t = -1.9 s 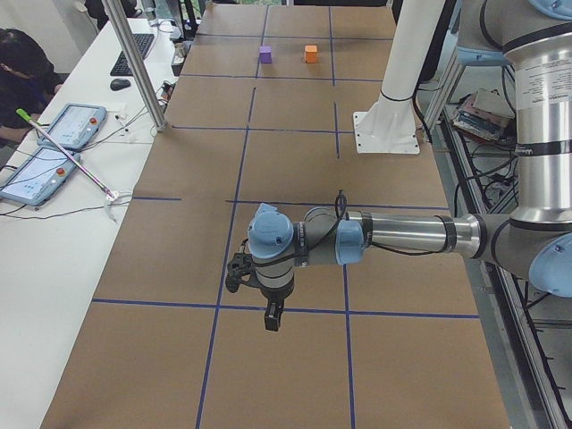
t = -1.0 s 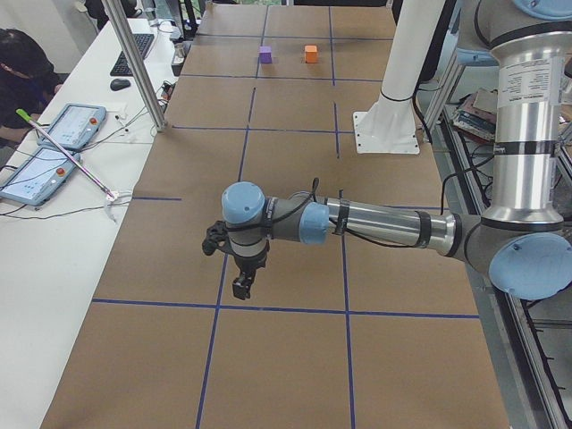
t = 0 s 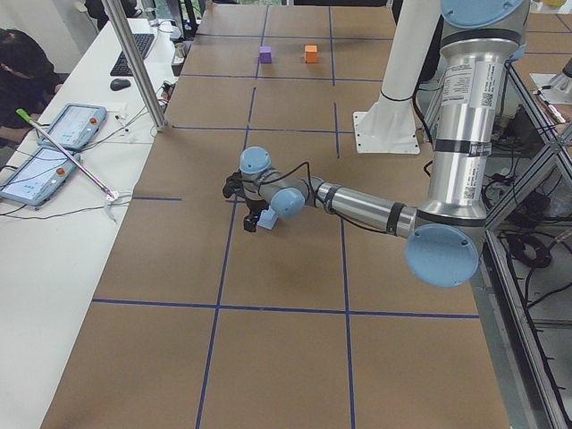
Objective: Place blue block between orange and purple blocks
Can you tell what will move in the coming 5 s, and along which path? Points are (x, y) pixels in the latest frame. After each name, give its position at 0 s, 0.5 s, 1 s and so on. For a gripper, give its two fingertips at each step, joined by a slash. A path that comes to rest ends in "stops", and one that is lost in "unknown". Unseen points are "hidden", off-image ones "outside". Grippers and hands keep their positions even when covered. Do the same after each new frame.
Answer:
light blue block: (266, 216) (266, 215) (265, 214) (265, 195) (265, 153) (269, 138) (275, 133) (280, 128) stops
left gripper: (249, 231)/(254, 224) (254, 227)/(259, 219) (258, 222)/(264, 214) (262, 202)/(266, 193) (265, 161)/(266, 152) (264, 145)/(265, 137) (263, 140)/(264, 133) (261, 134)/(262, 129) (251, 157)/(253, 153) (239, 185)/(242, 181) (231, 206)/(234, 201)

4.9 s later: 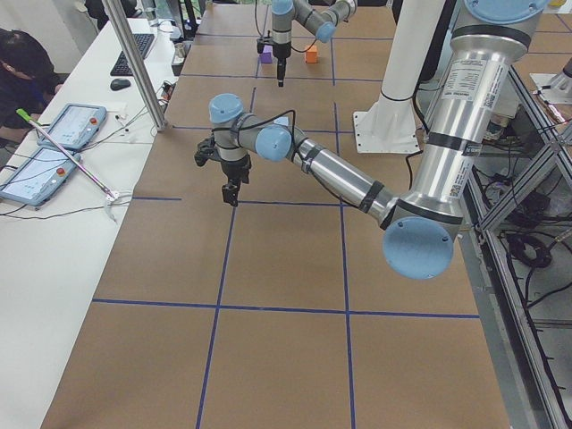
light blue block: (281, 127) (281, 127) (280, 127) (280, 127) (279, 126) (279, 111) (281, 76) (282, 47) (285, 50) (287, 52) (289, 54)
right gripper: (281, 87)/(281, 82) (279, 108)/(279, 103) (278, 123)/(278, 118) (277, 125)/(278, 119) (277, 127)/(277, 121) (277, 114)/(278, 108) (280, 80)/(280, 74) (282, 51)/(282, 46) (284, 53)/(284, 48) (287, 55)/(287, 50) outside

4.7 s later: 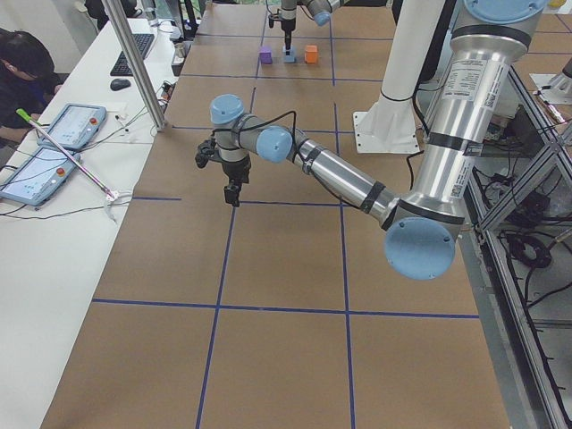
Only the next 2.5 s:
left gripper: (232, 206)/(236, 202) (229, 222)/(233, 218) (226, 238)/(230, 233) (240, 270)/(244, 265) (260, 308)/(264, 303) (260, 305)/(264, 300)

